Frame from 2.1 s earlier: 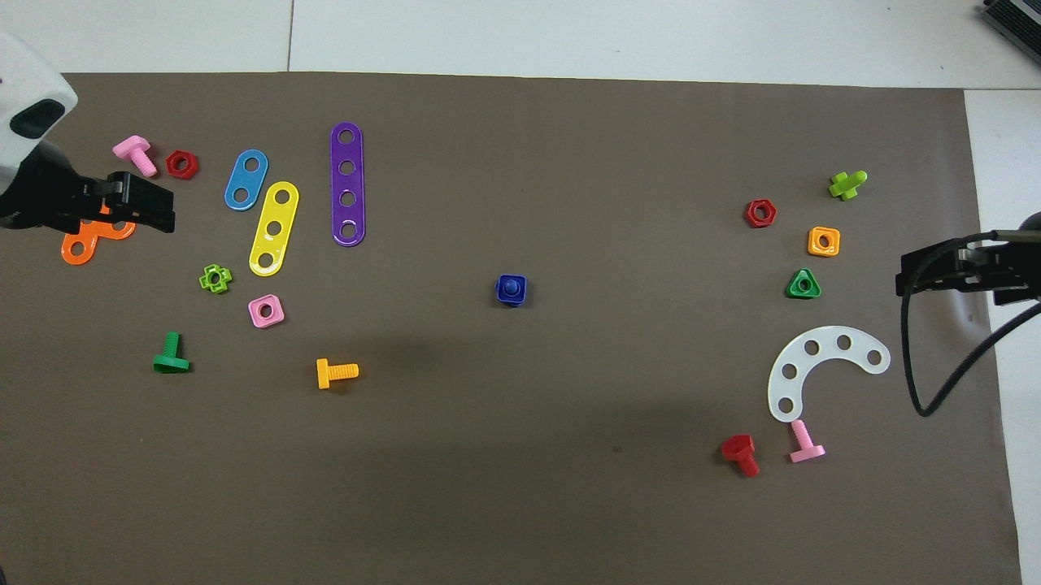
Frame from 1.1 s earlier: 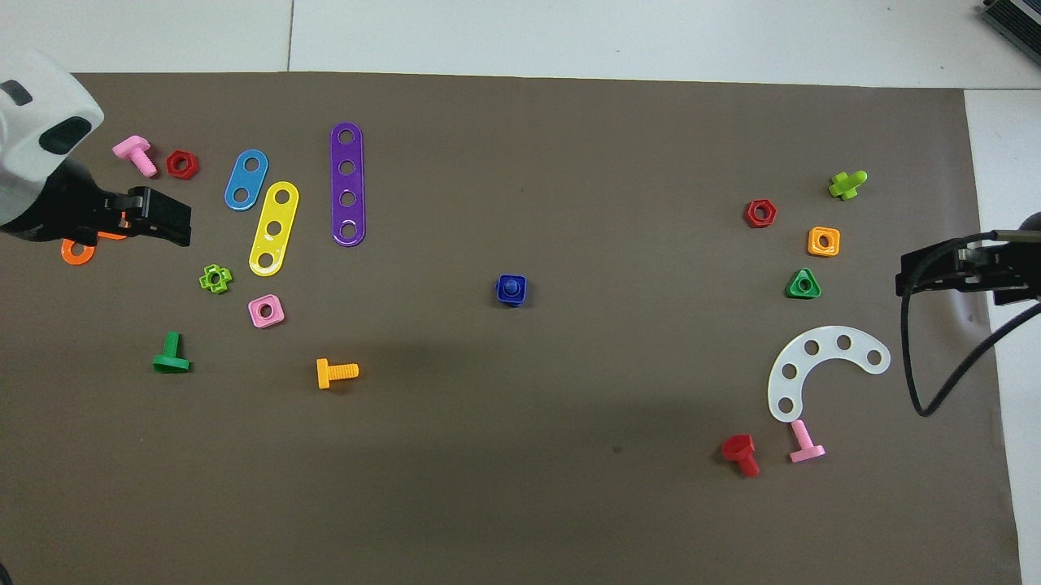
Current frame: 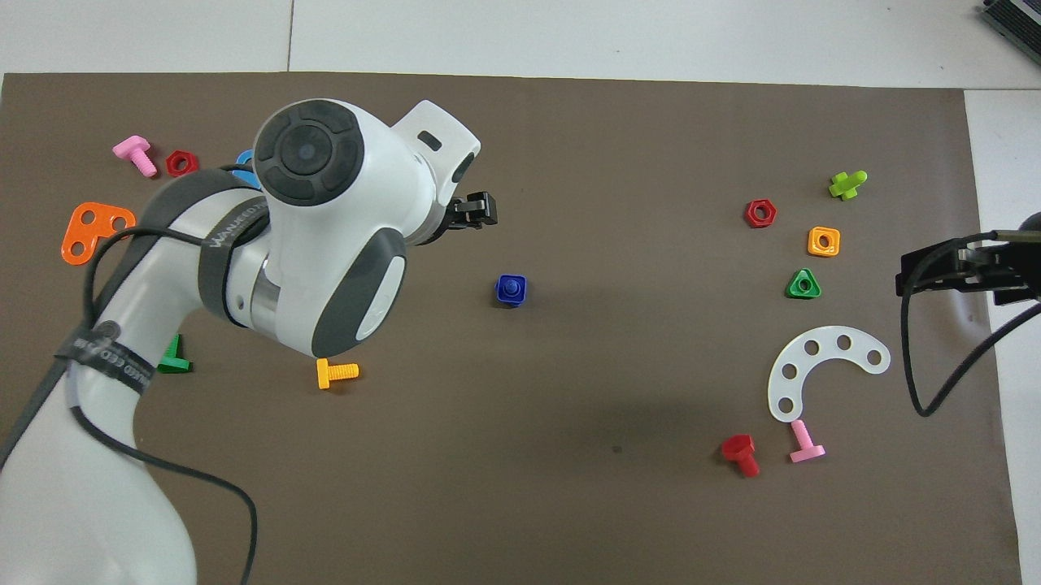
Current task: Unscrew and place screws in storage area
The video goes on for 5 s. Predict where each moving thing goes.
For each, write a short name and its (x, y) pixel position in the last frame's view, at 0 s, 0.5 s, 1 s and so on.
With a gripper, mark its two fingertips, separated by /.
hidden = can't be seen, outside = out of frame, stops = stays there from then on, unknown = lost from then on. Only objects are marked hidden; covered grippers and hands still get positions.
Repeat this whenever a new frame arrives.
blue square nut: (511, 289) (511, 289) (511, 289) (511, 289) (511, 289) (511, 289) (511, 288) hidden hidden (346, 249) (340, 283)
robot's left gripper: (477, 217)/(417, 224) (526, 248)/(473, 251) (535, 263)/(483, 264) (535, 274)/(486, 274) (535, 280)/(490, 280) (530, 281)/(496, 280) (525, 281)/(498, 280) (523, 273)/(494, 273) (457, 232)/(427, 235) (360, 243)/(331, 241) (355, 277)/(327, 275)

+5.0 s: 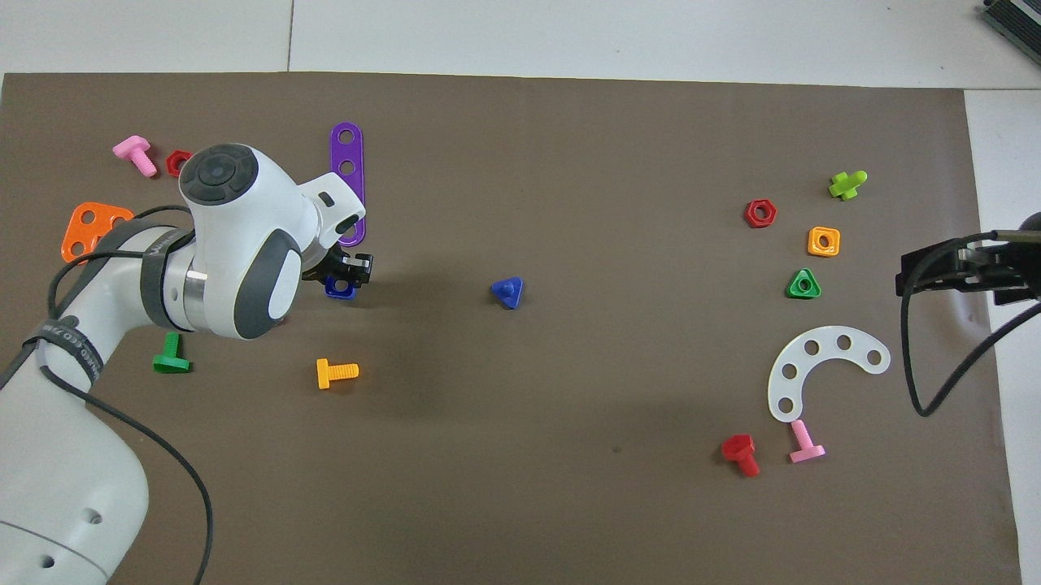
robot's left gripper: (355, 277)/(327, 275) (360, 259)/(301, 255) (253, 224)/(184, 224) (188, 237)/(107, 236) (163, 258)/(75, 256) (153, 260)/(63, 258) (150, 260)/(60, 259) (139, 260)/(48, 260) stops
robot's right gripper: (998, 293)/(905, 285) (1006, 293)/(912, 284) (953, 260)/(865, 255) (706, 245)/(631, 238) (552, 261)/(491, 259) (538, 279)/(496, 279) (532, 290)/(497, 291) (525, 287)/(492, 289) (521, 291)/(500, 292) (525, 279)/(513, 280) (683, 233)/(671, 234)

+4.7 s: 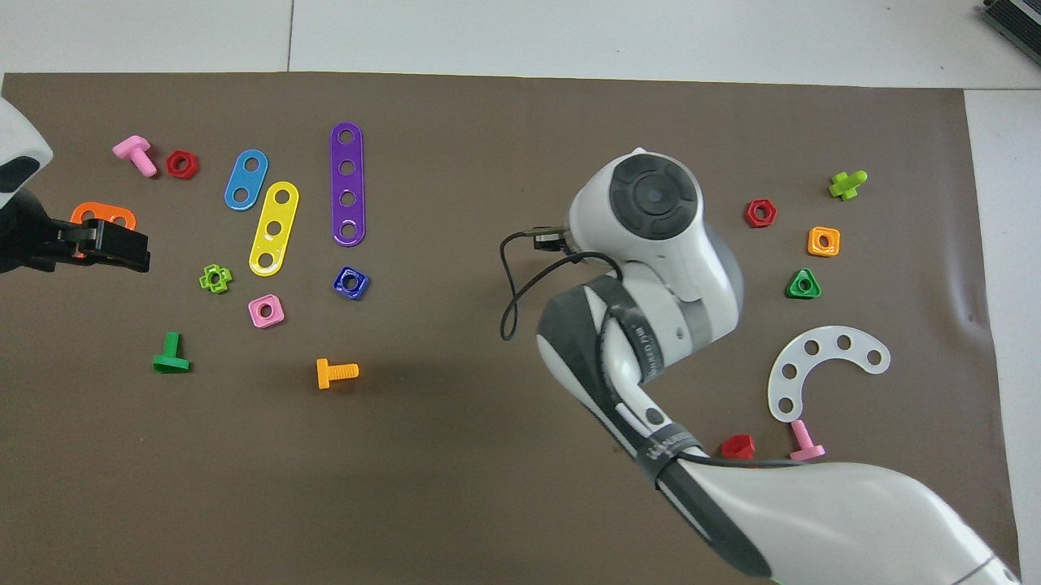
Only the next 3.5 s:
blue triangle-head screw: hidden (747, 265) (745, 283) stops
robot's right gripper: (581, 245)/(569, 245) (742, 253)/(730, 254) (757, 277)/(746, 279) (759, 286)/(741, 289) (817, 247)/(753, 243) (973, 260)/(891, 245) outside/(963, 258) (1033, 284)/(943, 266)

